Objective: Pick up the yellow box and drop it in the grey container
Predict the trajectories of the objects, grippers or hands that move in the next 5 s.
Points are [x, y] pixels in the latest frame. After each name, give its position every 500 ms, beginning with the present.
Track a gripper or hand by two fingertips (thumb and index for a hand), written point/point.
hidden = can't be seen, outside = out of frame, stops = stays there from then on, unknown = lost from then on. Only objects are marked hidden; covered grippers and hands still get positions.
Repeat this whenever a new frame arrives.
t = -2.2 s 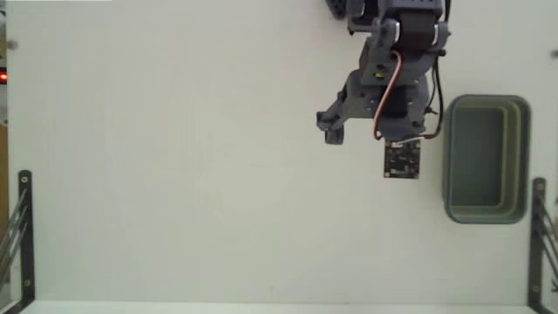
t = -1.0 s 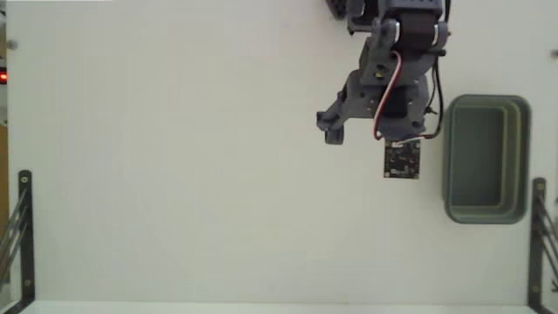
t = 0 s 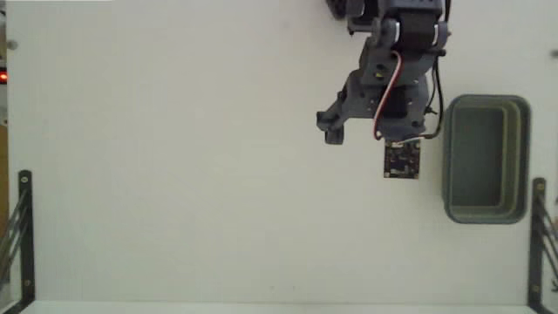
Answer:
human hand: outside outside outside outside outside outside outside outside [248, 116]/[186, 154] [246, 47]/[200, 82] outside

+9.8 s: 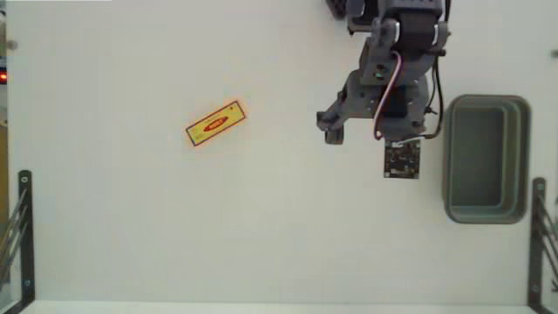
gripper: [381, 134]/[380, 63] [381, 134]/[380, 63] [381, 134]/[380, 63] [381, 134]/[380, 63] [381, 134]/[380, 63] [381, 134]/[380, 63] [377, 134]/[378, 63] [360, 133]/[370, 63] [343, 129]/[361, 62] [316, 119]/[348, 58] [294, 107]/[337, 53]

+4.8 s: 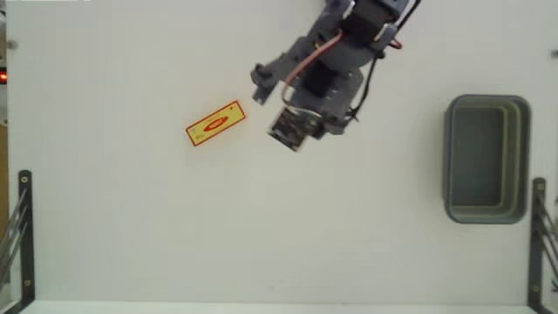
gripper: [300, 111]/[340, 55] [283, 99]/[331, 50] [273, 90]/[326, 46] [264, 81]/[321, 42] [260, 76]/[319, 40] [260, 77]/[320, 40] [262, 79]/[320, 41] [262, 79]/[320, 41] [249, 91]/[308, 52] [237, 103]/[296, 63] [223, 115]/[283, 75]

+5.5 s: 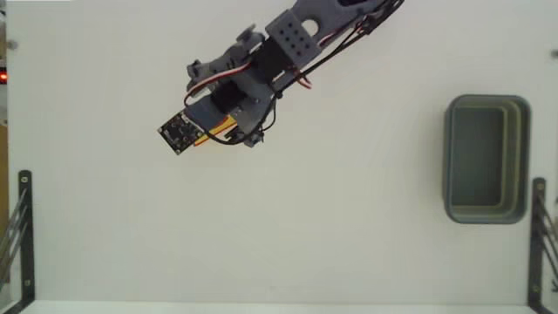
gripper: [218, 120]/[279, 79] [214, 124]/[273, 84] [215, 124]/[273, 85] [217, 123]/[273, 85] [218, 123]/[273, 86] [218, 123]/[273, 86] [218, 123]/[273, 86] [219, 123]/[274, 86] [219, 123]/[274, 86] [219, 123]/[272, 88] [219, 123]/[269, 89]

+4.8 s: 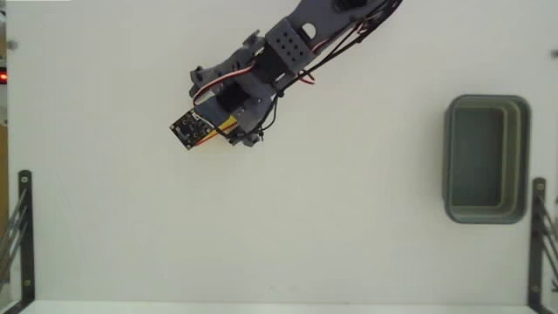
gripper: [219, 123]/[270, 89] [219, 123]/[268, 90] [218, 124]/[265, 92] [218, 124]/[263, 94] [218, 124]/[260, 96] [218, 125]/[257, 98] [217, 125]/[255, 100] [217, 125]/[252, 102] [217, 126]/[249, 104] [217, 126]/[246, 106] [217, 126]/[243, 108]

